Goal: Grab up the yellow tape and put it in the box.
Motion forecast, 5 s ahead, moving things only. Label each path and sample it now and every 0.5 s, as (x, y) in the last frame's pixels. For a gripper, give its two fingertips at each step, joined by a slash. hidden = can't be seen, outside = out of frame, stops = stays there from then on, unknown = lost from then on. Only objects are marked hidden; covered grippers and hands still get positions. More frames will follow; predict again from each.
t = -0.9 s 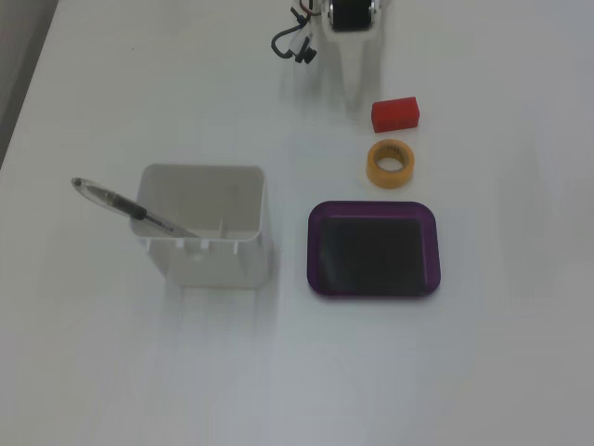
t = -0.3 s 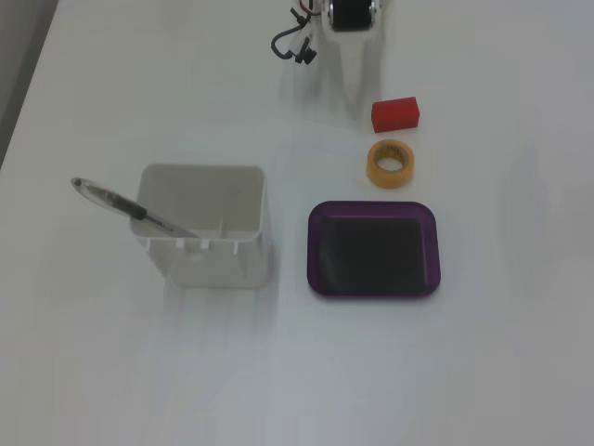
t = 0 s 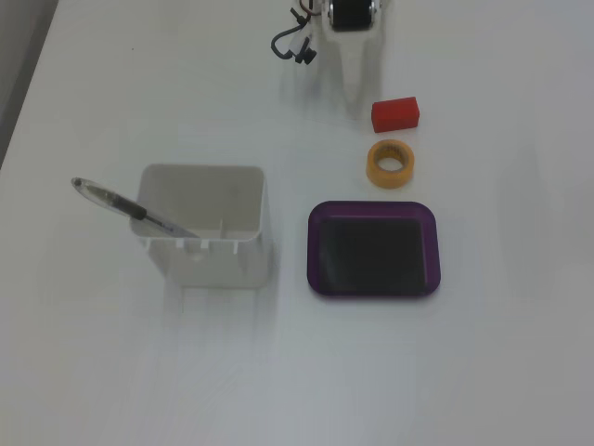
yellow tape roll: (390, 164) (390, 164) (390, 164) (390, 164) (390, 164) (399, 175) (379, 198) (340, 224) (348, 242) stops
gripper: (349, 92)/(349, 92) (326, 79)/(326, 80) (375, 96)/(382, 103) (380, 129)/(387, 139) (380, 143)/(386, 153) (386, 160)/(386, 161) (386, 175)/(386, 175) (351, 205)/(351, 206) (350, 208)/(350, 217) (352, 137)/(353, 144) (316, 30)/(313, 30)

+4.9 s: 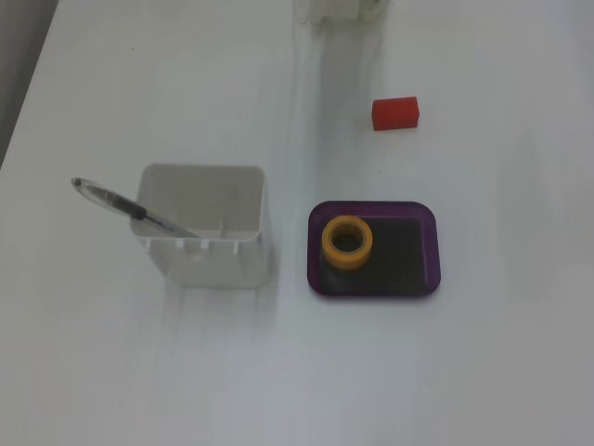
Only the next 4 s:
gripper: (315, 24)/(311, 23) (320, 58)/(317, 58) (323, 95)/(321, 99) (324, 94)/(324, 95) stops

